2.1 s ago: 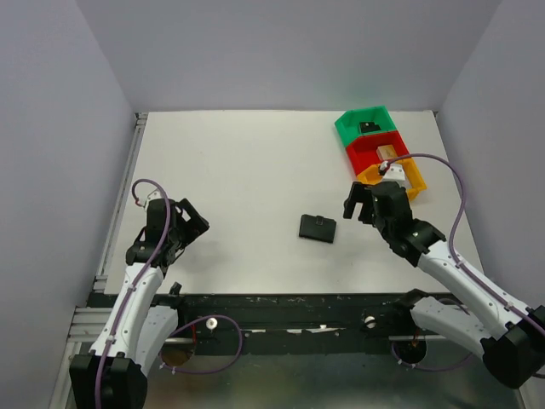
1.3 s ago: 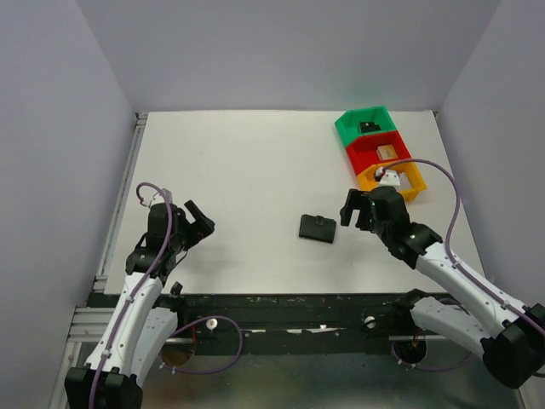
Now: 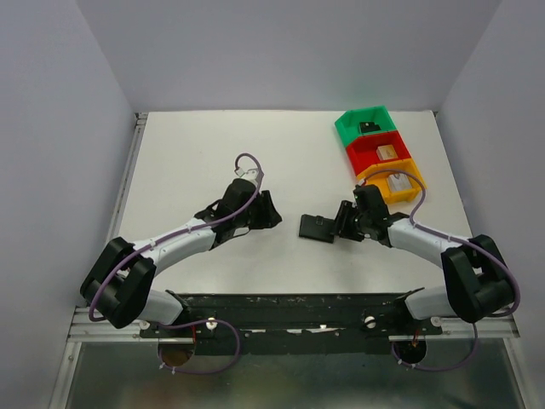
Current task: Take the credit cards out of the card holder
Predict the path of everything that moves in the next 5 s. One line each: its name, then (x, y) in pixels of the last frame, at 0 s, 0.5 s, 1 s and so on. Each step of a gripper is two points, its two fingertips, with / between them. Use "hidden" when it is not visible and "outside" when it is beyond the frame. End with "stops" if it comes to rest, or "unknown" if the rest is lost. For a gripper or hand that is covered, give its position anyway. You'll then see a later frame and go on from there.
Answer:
black card holder: (318, 228) (316, 227) (319, 226) (322, 225) (322, 223) (317, 219) (313, 215) (309, 215) (306, 218) (303, 218) (301, 218)
robot's left gripper: (271, 219)/(283, 218) (271, 225)/(283, 224) (270, 225)/(282, 223) (250, 217)/(267, 216) (227, 198)/(257, 194) (265, 210)/(292, 219) (290, 215)/(314, 237) (294, 213)/(312, 233) (296, 216)/(316, 238) (296, 218)/(312, 235) (300, 223)/(307, 231)
robot's right gripper: (329, 230)/(340, 234) (326, 228)/(333, 230) (326, 229)/(326, 229) (329, 224)/(329, 224) (332, 220)/(332, 220) (327, 220)/(327, 220) (318, 214)/(318, 214) (315, 216)/(315, 216) (312, 217)/(312, 217) (309, 217)/(309, 217) (307, 217)/(307, 217)

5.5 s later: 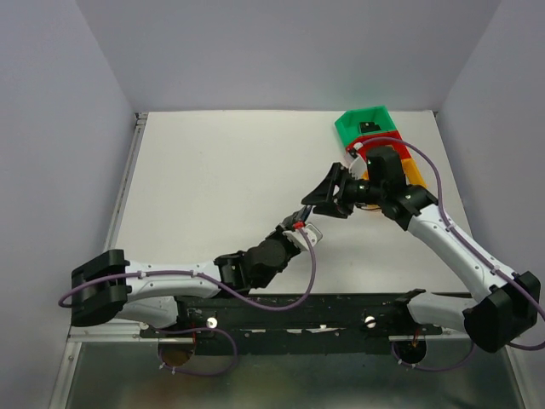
black card holder: (299, 217) (276, 209) (278, 215) (279, 215) (279, 217) (278, 219) (278, 218) (278, 215) (279, 211) (283, 207) (284, 210)
robot's left gripper: (295, 223)/(298, 226) (272, 214)/(273, 214) (280, 217)/(280, 217) (276, 213)/(276, 213) (276, 212)/(275, 214) (276, 210)/(274, 222) (273, 209)/(274, 221) (273, 212)/(273, 215) (271, 196)/(272, 196) (278, 195)/(281, 195) (276, 202)/(281, 200)
robot's right gripper: (303, 201)/(314, 210) (322, 194)/(334, 193) (311, 210)/(328, 197) (300, 227)/(308, 208) (292, 229)/(292, 219) (290, 227)/(289, 225) (290, 228)/(290, 226) (290, 230)/(290, 227) (305, 209)/(317, 195) (303, 205)/(322, 194) (291, 209)/(309, 199)

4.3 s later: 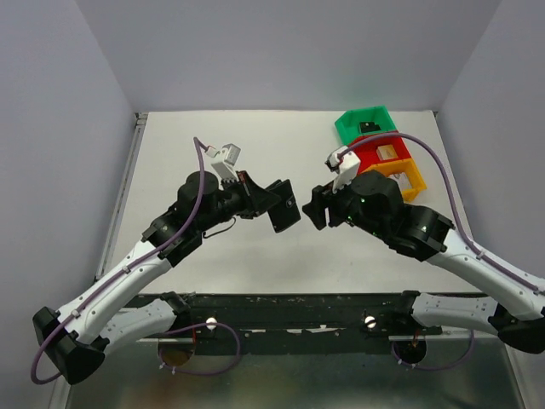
robot's left gripper: (277, 196)/(279, 196) (277, 202)/(281, 200) (279, 201)/(280, 200) (280, 201)/(281, 201) (281, 203)/(281, 203) stops
robot's right gripper: (303, 207)/(322, 195) (294, 207)/(313, 197) (288, 209)/(305, 200) (286, 209)/(302, 200) (288, 209)/(297, 204) (289, 209)/(293, 208) (291, 208)/(291, 208) (299, 208)/(299, 208) (290, 210)/(302, 204) (286, 211)/(297, 206) (287, 208)/(291, 206)

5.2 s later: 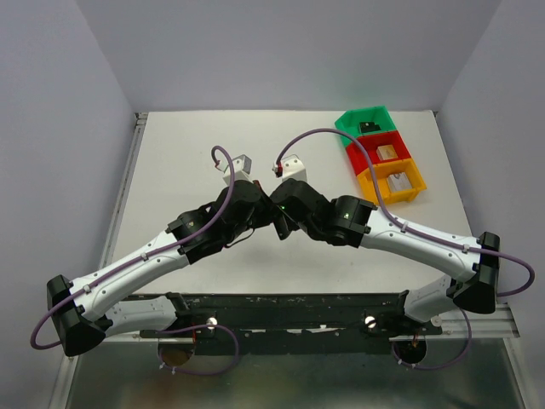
black card holder: (284, 215) (284, 215) (284, 215) (280, 213) (279, 214) (278, 216) (280, 229) (280, 233) stops
robot's left gripper: (280, 207)/(280, 207) (280, 207)/(280, 207) (279, 206)/(279, 206) (264, 194)/(265, 194) (275, 206)/(275, 206) (274, 210)/(274, 210) (276, 224)/(276, 224) stops
robot's right gripper: (287, 208)/(290, 207) (289, 208)/(289, 208) (300, 202)/(300, 202) (310, 197)/(322, 192) (285, 213)/(301, 201) (296, 213)/(306, 205) (296, 214)/(307, 205) (306, 212)/(318, 200) (300, 221)/(309, 208) (294, 229)/(302, 215) (286, 233)/(290, 224)

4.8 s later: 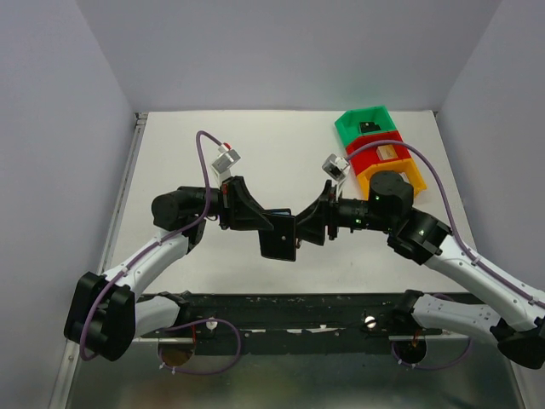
black card holder: (278, 235) (278, 234) (282, 233) (295, 224) (308, 215) stops
robot's left gripper: (274, 224)/(274, 224) (274, 223)/(274, 223) (273, 205)/(269, 224) (263, 191)/(274, 203) (291, 212)/(310, 219) (300, 208)/(323, 217) (298, 211)/(316, 217) (294, 209)/(310, 214) (284, 209)/(308, 215) (294, 213)/(318, 222) (294, 210)/(319, 218)
robot's right gripper: (288, 232)/(293, 220) (287, 230)/(287, 230) (292, 230)/(292, 230) (311, 211)/(311, 211) (318, 211)/(318, 211) (318, 214)/(318, 214) (319, 215)/(319, 215) (319, 213)/(319, 213) (322, 213)/(322, 213) (319, 212)/(319, 212) (317, 213)/(317, 213)

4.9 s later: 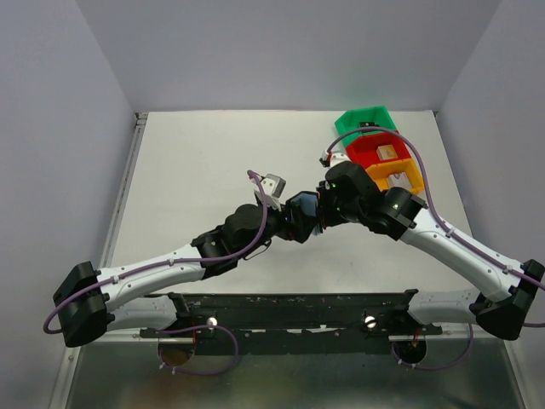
black card holder: (307, 213) (308, 214) (305, 213) (297, 215) (294, 218) (293, 220) (290, 219) (290, 220) (287, 219) (285, 220) (282, 219)
robot's left gripper: (294, 210)/(319, 218) (299, 215)/(316, 221) (297, 214)/(303, 216) (284, 220)/(287, 220) (283, 224)/(283, 224) (281, 225)/(281, 225) (265, 211)/(283, 228) (273, 214)/(286, 227) (280, 221)/(282, 223) (277, 222)/(277, 222) (273, 221)/(273, 221)
robot's right gripper: (317, 213)/(317, 213) (315, 215)/(315, 215) (315, 212)/(315, 212) (311, 216)/(311, 216) (298, 222)/(310, 217) (299, 223)/(308, 217) (302, 224)/(303, 224) (304, 224)/(304, 224) (302, 223)/(303, 223) (300, 222)/(307, 217) (305, 219)/(311, 215)

